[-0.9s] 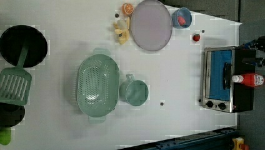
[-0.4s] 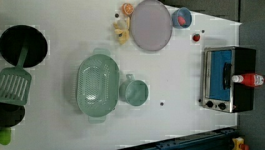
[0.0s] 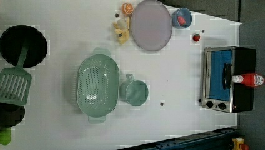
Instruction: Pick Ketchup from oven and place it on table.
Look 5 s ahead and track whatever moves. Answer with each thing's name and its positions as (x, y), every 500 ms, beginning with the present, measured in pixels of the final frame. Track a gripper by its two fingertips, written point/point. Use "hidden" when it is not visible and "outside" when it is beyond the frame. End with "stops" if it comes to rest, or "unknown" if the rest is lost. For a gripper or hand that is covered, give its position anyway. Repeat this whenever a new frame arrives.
red ketchup bottle: (249, 80) (249, 80) (249, 80) (249, 80) (249, 80) (254, 80) hidden hidden (193, 65) (183, 69) (174, 73)
black robot gripper: outside outside (260, 75)/(260, 86) (262, 74)/(262, 87) (257, 71)/(257, 89) (255, 72)/(255, 88) outside outside (186, 61)/(198, 72) (176, 64)/(186, 75) (171, 64)/(181, 77)

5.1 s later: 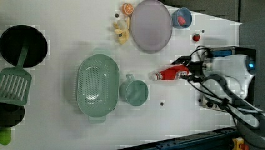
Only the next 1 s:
black robot gripper: (171, 64)/(181, 77) (228, 40)/(234, 59) (251, 48)/(259, 68)

